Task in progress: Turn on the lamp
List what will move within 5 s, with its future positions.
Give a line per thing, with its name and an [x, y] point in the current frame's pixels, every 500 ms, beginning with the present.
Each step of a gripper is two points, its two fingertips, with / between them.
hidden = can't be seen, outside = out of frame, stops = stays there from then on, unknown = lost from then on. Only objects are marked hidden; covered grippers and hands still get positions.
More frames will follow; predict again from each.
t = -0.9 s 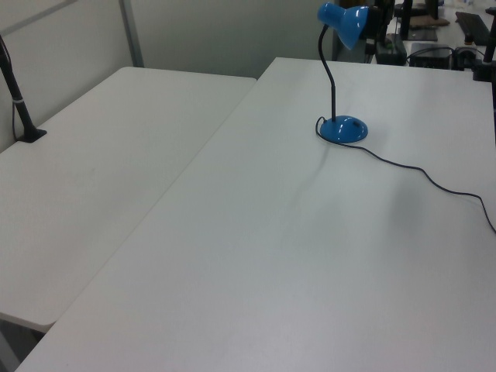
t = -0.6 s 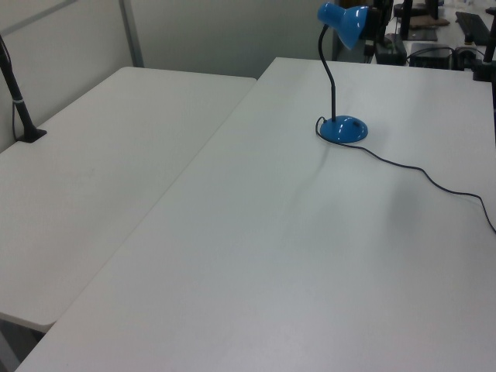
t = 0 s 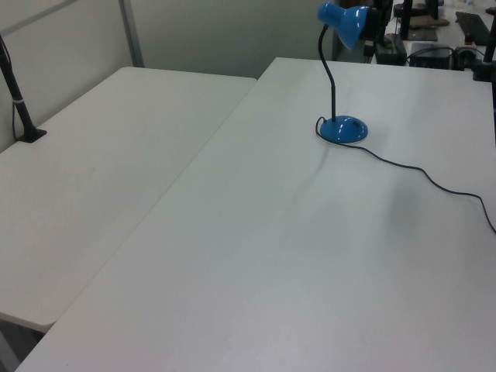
gripper: [378, 44]/[368, 56] [392, 47]/[396, 58] [410, 60]/[417, 69] [404, 92]/[404, 93] [381, 117]/[381, 117] [362, 122]/[362, 122] [355, 120]/[354, 120] stops

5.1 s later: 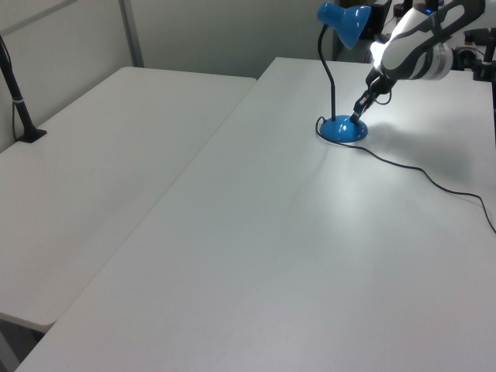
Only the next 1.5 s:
gripper: [353, 120]/[353, 121] [353, 120]/[352, 120] [372, 102]/[368, 106] [407, 86]/[405, 96]

